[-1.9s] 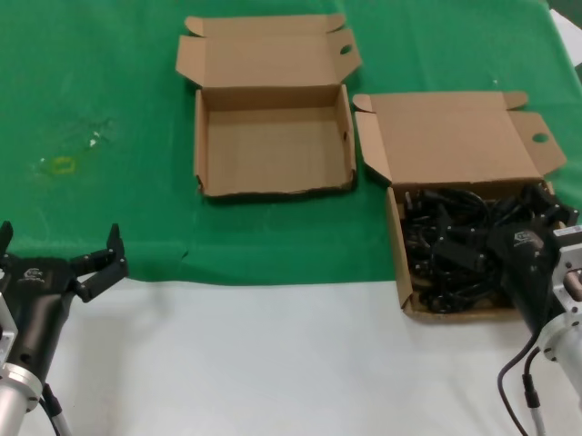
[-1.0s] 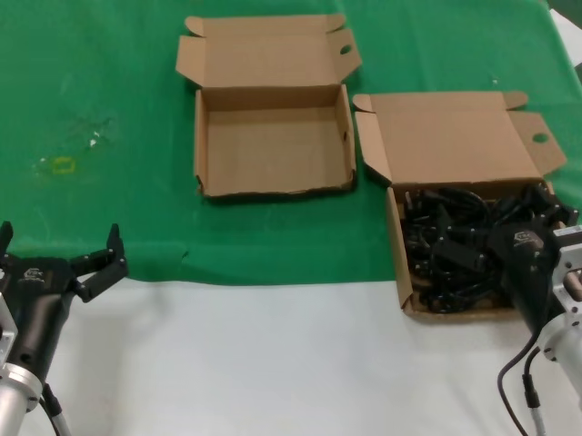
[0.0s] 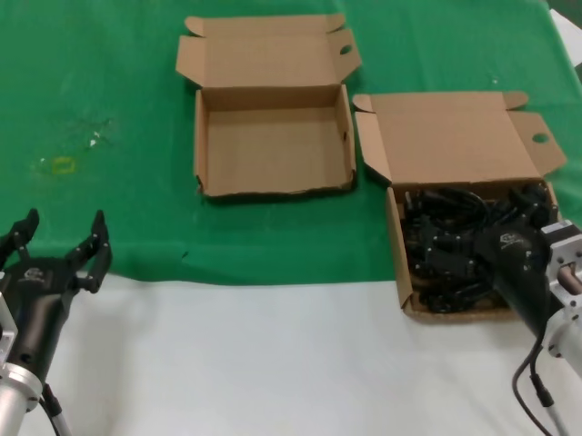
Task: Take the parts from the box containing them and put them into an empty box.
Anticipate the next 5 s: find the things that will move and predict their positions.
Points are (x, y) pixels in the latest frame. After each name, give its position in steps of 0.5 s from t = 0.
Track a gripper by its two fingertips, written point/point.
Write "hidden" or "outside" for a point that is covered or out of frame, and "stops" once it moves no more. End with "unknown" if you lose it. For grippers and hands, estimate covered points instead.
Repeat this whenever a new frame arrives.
black bundled power cable: (467, 229) (467, 229) (467, 229) (467, 229) (467, 229) (467, 229) (467, 229) (467, 229) (466, 226) (467, 219) (474, 210)
robot's left gripper: (25, 223)/(95, 221) (49, 217)/(76, 216) (57, 216)/(68, 215) stops
robot's right gripper: (427, 221)/(511, 193) (432, 232)/(501, 175) (465, 284)/(492, 196) (518, 285)/(496, 195) (516, 276)/(472, 196) (503, 263)/(451, 193) (499, 260)/(445, 200) (491, 254)/(444, 201) (479, 250)/(452, 218) (473, 237)/(461, 223) (480, 231)/(472, 221)

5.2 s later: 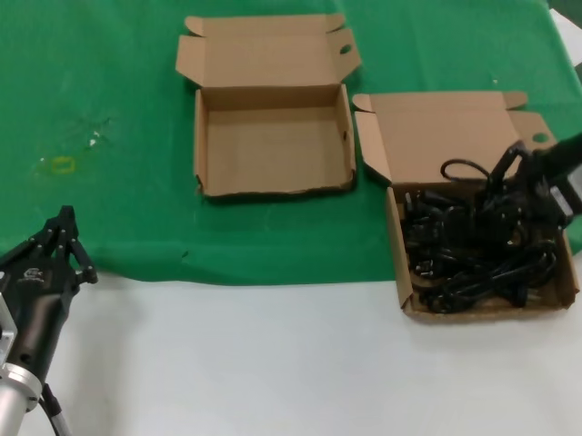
black bundled power cable: (477, 206) (433, 167) (371, 148) (314, 125) (278, 117) (263, 127) (268, 124) (266, 153) stops
robot's left gripper: (59, 215)/(66, 215) (59, 215)/(66, 215) (59, 215)/(66, 215) (59, 215)/(66, 215) (59, 215)/(66, 215) (59, 215)/(66, 215) (59, 215)/(66, 215) (59, 215)/(66, 215) (58, 216)/(67, 215) (49, 217)/(75, 216) (28, 222)/(93, 220)
robot's right gripper: (480, 217)/(473, 206) (440, 177)/(434, 166) (380, 158)/(374, 147) (320, 137)/(315, 126) (282, 128)/(278, 117) (267, 142)/(262, 132) (275, 135)/(271, 124) (275, 137)/(264, 110) (281, 148)/(262, 97) (273, 175)/(258, 105) (259, 208)/(272, 128)

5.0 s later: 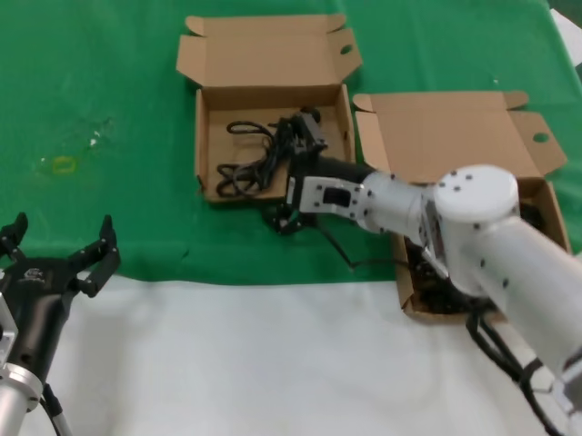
robot's left gripper: (28, 222)/(93, 220) (11, 228)/(105, 225) (4, 231)/(109, 228) stops
robot's right gripper: (259, 208)/(272, 128) (275, 218)/(317, 147) (323, 219)/(388, 166) (398, 215)/(480, 185) (436, 212)/(525, 193) stops

